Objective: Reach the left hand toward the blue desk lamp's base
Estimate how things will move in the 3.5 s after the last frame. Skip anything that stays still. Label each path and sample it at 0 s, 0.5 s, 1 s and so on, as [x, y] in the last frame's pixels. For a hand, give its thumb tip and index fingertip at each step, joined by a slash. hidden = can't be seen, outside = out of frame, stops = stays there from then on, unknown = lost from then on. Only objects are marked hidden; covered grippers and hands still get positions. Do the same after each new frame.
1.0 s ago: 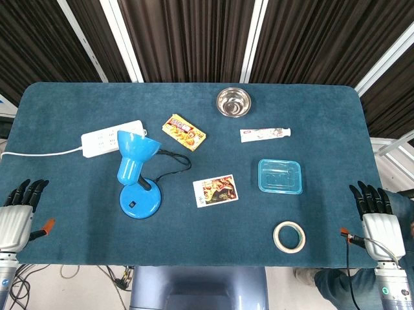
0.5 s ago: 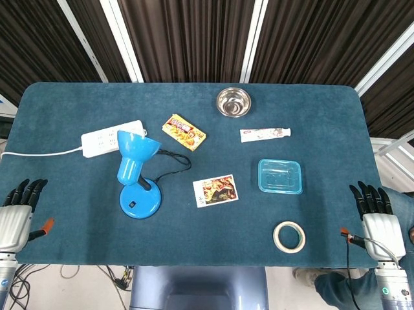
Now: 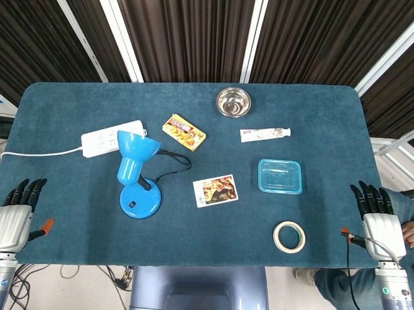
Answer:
left robot hand: [52, 219]/[46, 180] [68, 213]/[69, 180] [102, 219]/[113, 193] [114, 226]/[126, 202] [118, 226]/[132, 203] [120, 227]/[134, 203] [121, 228]/[135, 204] [106, 212]/[115, 185]

